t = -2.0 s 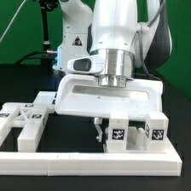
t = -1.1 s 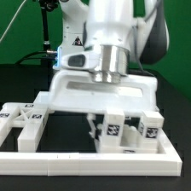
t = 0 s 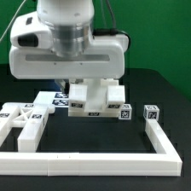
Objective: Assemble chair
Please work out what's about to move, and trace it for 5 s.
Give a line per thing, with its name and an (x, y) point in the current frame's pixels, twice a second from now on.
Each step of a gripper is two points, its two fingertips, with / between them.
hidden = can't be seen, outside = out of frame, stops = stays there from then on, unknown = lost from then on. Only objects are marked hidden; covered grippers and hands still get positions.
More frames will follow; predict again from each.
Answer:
white chair seat with two legs: (95, 98) (91, 103) (86, 108) (86, 111) stops
gripper: (69, 93)/(71, 93) (67, 97)/(68, 97) (62, 103)/(64, 103) (61, 108)/(63, 108) (66, 109)/(67, 110) (59, 108)/(72, 110) (51, 107)/(79, 111) (50, 107)/(79, 111) (42, 105)/(74, 108) (14, 92)/(49, 90) (8, 111)/(41, 111)

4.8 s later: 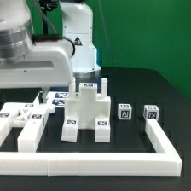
white chair backrest: (20, 123) (20, 123) (20, 123) (20, 123) (20, 123) (18, 123) (17, 119) (20, 89) (63, 56) (71, 61) (82, 66)
gripper: (5, 104)/(39, 103) (11, 116)/(43, 116) (9, 124)/(42, 124) (11, 128)/(44, 128) (13, 130)/(45, 131) (22, 130)/(36, 131) (21, 129)/(36, 129) (24, 93)/(39, 93) (73, 56)/(88, 56) (80, 62)/(95, 62) (90, 68)/(105, 69)

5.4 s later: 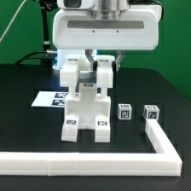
white chair seat with two legs: (87, 111) (87, 111) (87, 111) (87, 111) (85, 110) (82, 112) (78, 113) (75, 113) (74, 113) stops
white chair backrest: (88, 69) (88, 70) (89, 70) (88, 72) (86, 81) (82, 86) (80, 89) (77, 90) (76, 91) stops
gripper: (98, 70)/(111, 70) (98, 71)/(112, 71) (98, 71)/(112, 71) (98, 72)/(112, 72) (96, 82)/(109, 82) (91, 89)/(105, 89) (91, 90)/(106, 90) (83, 90)/(114, 90) (82, 90)/(114, 90) (90, 71)/(122, 71) (122, 65)/(152, 65)

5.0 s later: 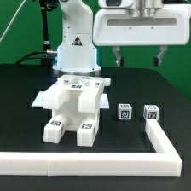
white cube nut with tags: (151, 113) (151, 113) (151, 113) (151, 113) (152, 113) (153, 113) (146, 85) (131, 54) (118, 57) (98, 61) (93, 72)
gripper: (122, 65)/(152, 65) (124, 67)/(153, 67) (137, 90)/(164, 90) (143, 108)/(169, 108) (146, 115)/(164, 115) (149, 115)/(161, 115) (146, 93)/(158, 92) (126, 55)/(140, 55) (118, 59)/(131, 59) (85, 67)/(99, 66) (88, 74)/(102, 73)

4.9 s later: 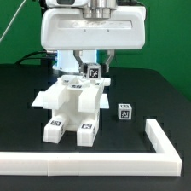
white cube nut with tags: (93, 71) (95, 75) (94, 78) stops
gripper: (87, 73)/(101, 72) (89, 77)/(102, 76) (88, 80)/(101, 79) (83, 80)/(106, 79) (79, 81)/(110, 79) (77, 77)/(106, 76) (85, 77)/(98, 76) (85, 77)/(99, 77) (87, 76)/(100, 77) (90, 76)/(100, 79) (84, 75)/(106, 80)

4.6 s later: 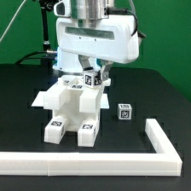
white chair seat with two legs: (75, 114) (75, 114) (75, 114) (74, 114) (73, 114) (74, 114) (77, 115) (77, 115) (77, 115) stops
white chair backrest: (77, 91) (77, 91) (77, 91) (76, 91) (75, 91) (77, 92) (79, 92) (79, 92) stops
white cube nut with tags: (93, 79) (93, 79) (93, 79) (93, 79) (92, 79) (92, 80) (94, 80) (96, 80) (97, 80) (97, 80) (98, 80)
gripper: (90, 76)/(100, 79) (80, 75)/(107, 78) (77, 78)/(108, 76) (79, 79)/(102, 77) (84, 79)/(98, 78) (84, 78)/(98, 79) (90, 78)/(100, 80) (83, 78)/(108, 81) (85, 81)/(116, 79) (85, 82)/(111, 79) (92, 81)/(105, 80)

